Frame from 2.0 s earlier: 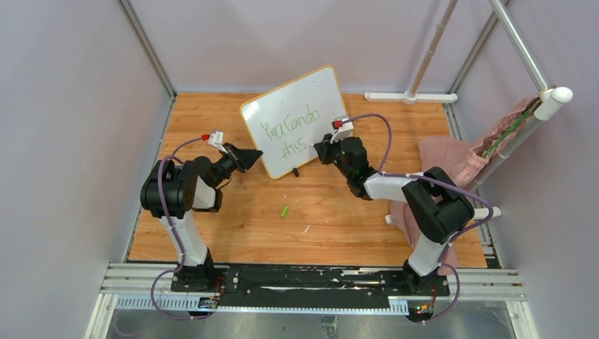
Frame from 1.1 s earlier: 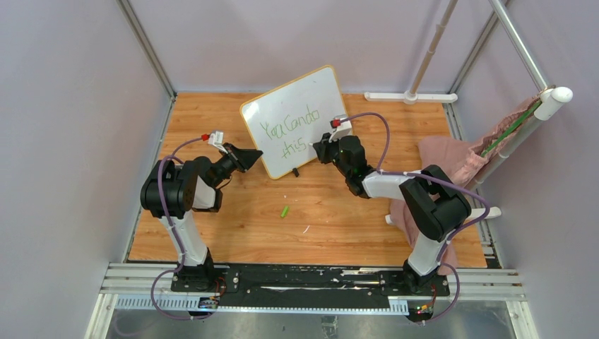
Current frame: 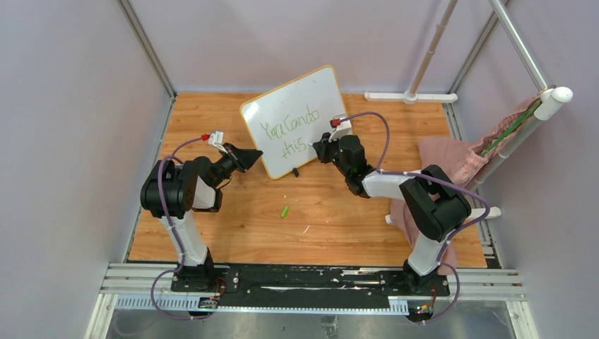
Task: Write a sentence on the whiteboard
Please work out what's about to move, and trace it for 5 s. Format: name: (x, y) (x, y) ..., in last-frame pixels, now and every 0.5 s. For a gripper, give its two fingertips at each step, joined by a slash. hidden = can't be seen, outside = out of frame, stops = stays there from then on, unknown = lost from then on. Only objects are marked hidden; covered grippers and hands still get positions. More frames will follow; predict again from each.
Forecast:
white marker pen: (318, 146) (318, 145) (323, 140) (332, 150) (342, 164) (347, 175) (349, 186) (351, 193) stops
robot's left gripper: (261, 151)/(262, 151) (261, 151)/(262, 151) (261, 151)/(262, 151) (255, 156)/(266, 156) (236, 157)/(250, 157) (215, 165)/(241, 161) (229, 181)/(257, 187) (248, 188)/(274, 192) (269, 204)/(293, 216) (260, 196)/(286, 205) (272, 205)/(296, 216)
robot's right gripper: (314, 143)/(317, 143) (315, 143)/(317, 143) (318, 133)/(320, 132) (326, 147)/(328, 147) (340, 160)/(342, 159) (341, 172)/(343, 171) (343, 183)/(345, 182) (346, 192)/(348, 191) stops

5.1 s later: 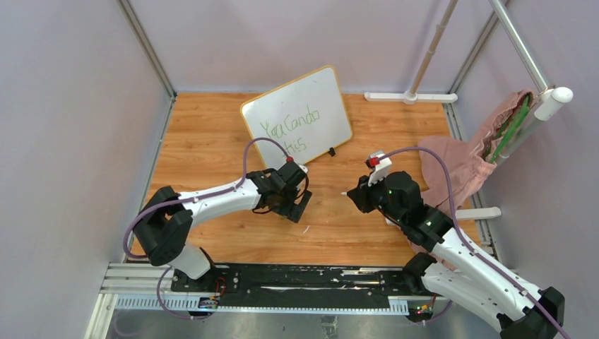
robot's left gripper: (273, 205)/(297, 217) (276, 205)/(291, 212) (280, 209)/(291, 213) (282, 210)/(288, 212) (283, 210)/(286, 211) stops

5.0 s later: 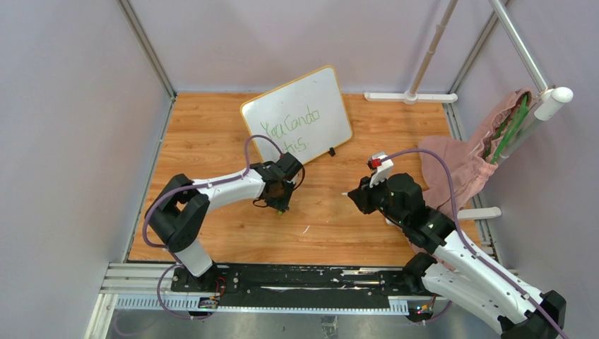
white marker pen: (353, 194) (353, 194) (337, 181) (312, 160) (286, 124) (269, 137) (263, 137) (259, 136) stops
green marker cap: (281, 209) hidden hidden (251, 133) (217, 111) (206, 110) (208, 113) (213, 117) stops
robot's left gripper: (280, 208)/(284, 210) (288, 203)/(291, 203) (293, 169)/(295, 169) (254, 132)/(254, 132) (218, 108)/(217, 108) (210, 107)/(207, 107) (213, 112)/(211, 112) (217, 115)/(215, 115) stops
robot's right gripper: (350, 192)/(352, 191) (349, 192)/(351, 191) (339, 181)/(341, 180) (308, 157)/(310, 155) (280, 121)/(283, 118) (263, 136)/(265, 132) (258, 135)/(260, 131) (251, 136)/(253, 132) stops

